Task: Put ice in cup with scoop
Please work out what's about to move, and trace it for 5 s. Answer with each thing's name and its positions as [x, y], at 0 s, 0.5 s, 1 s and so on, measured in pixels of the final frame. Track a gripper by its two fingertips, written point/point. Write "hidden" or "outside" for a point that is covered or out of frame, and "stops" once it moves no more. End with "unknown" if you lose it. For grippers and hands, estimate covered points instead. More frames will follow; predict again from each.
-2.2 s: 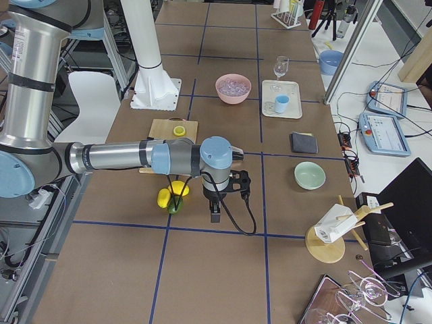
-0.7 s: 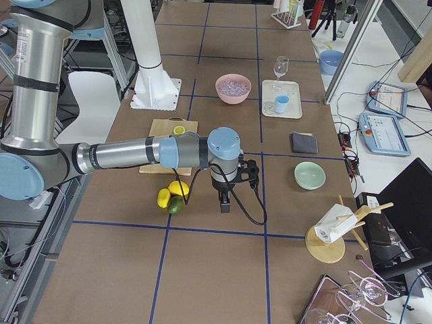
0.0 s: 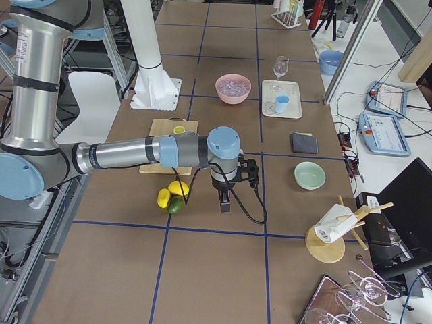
robot's left gripper: outside/[255, 4] [265, 8]/[256, 12] [259, 30]/[247, 32] [246, 52]/[233, 52] [239, 70]/[225, 70] [236, 80]/[222, 80] stops
robot's right gripper: [222, 185]/[224, 208] [223, 181]/[225, 203] [222, 176]/[225, 198] [225, 165]/[230, 184] [226, 152]/[227, 170] [221, 140]/[220, 157] [215, 135]/[212, 150] [208, 136]/[204, 151] [202, 142]/[199, 155] [200, 143]/[198, 155] [201, 145]/[199, 156]

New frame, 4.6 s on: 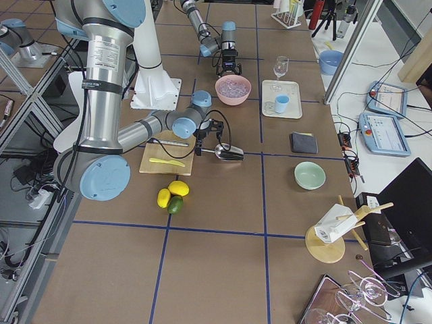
metal scoop: [225, 153] [225, 153] [225, 153] [225, 145] [224, 135] [223, 121] [223, 105] [222, 88] [223, 85] stops
robot's right gripper: [201, 143]/[199, 155] [201, 146]/[199, 156] [201, 148]/[200, 156] [201, 150]/[201, 153] [202, 142]/[203, 145] [201, 133]/[204, 136] [202, 113]/[204, 115] [202, 92]/[204, 94] [207, 86]/[211, 87] [211, 81]/[214, 82] [212, 83]/[215, 84]

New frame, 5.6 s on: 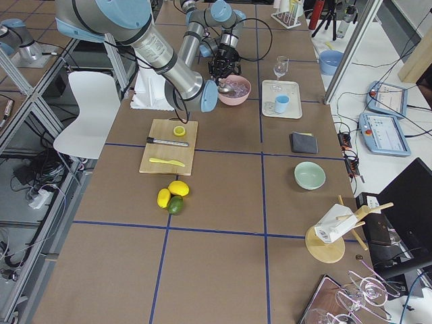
metal scoop: [226, 86] [228, 87] [230, 88] [231, 89] [230, 91] [230, 90] [232, 86] [246, 87] [263, 89] [273, 94] [274, 97]
robot's right gripper: [212, 85]/[215, 86] [215, 89]/[218, 90] [216, 96]/[219, 97] [216, 102]/[219, 103] [214, 107]/[217, 108] [213, 105]/[216, 107] [216, 101]/[219, 102] [225, 99]/[228, 101] [241, 101]/[243, 103] [254, 105]/[256, 107] [255, 106]/[258, 107]

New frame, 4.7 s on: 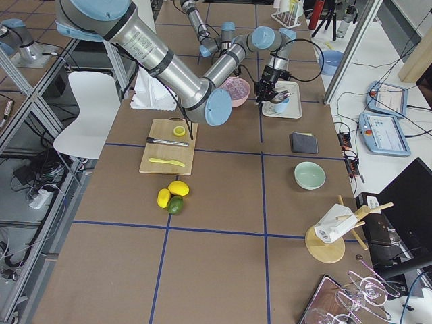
metal scoop: [276, 97] [272, 97] [269, 97] [268, 97] [269, 96] [270, 96] [270, 98] [264, 104] [258, 111] [247, 123] [235, 136]
robot's right gripper: [256, 106]/[259, 108] [254, 105]/[257, 107] [253, 102]/[257, 103] [254, 99]/[258, 101] [254, 99]/[258, 100] [254, 99]/[258, 100] [255, 99]/[258, 101] [252, 102]/[255, 104] [229, 116]/[231, 119] [213, 125]/[213, 129] [205, 138]/[205, 141]

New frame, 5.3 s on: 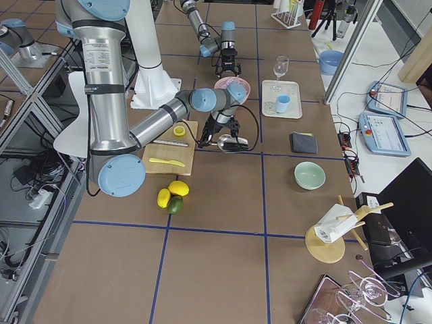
metal scoop: [229, 144] [226, 151] [225, 154] stops
robot's left gripper: [235, 83]/[221, 84] [235, 83]/[221, 84] [235, 83]/[221, 83] [235, 83]/[221, 84] [235, 83]/[221, 83] [236, 83]/[221, 83] [236, 82]/[222, 82] [244, 75]/[230, 76] [265, 51]/[252, 55] [276, 20]/[266, 25] outside/[264, 0]
robot's right gripper: [200, 144]/[200, 147] [199, 151]/[198, 154] [198, 154]/[198, 157] [200, 149]/[199, 156] [211, 139]/[209, 152] [231, 143]/[233, 157] [232, 169]/[238, 187] [207, 198]/[212, 221] [202, 200]/[206, 223] stops

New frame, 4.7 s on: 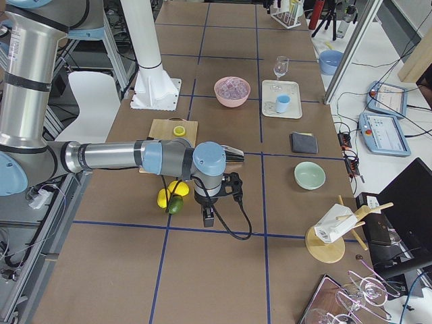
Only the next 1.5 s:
robot's left gripper: [277, 4]/[268, 10] outside outside outside

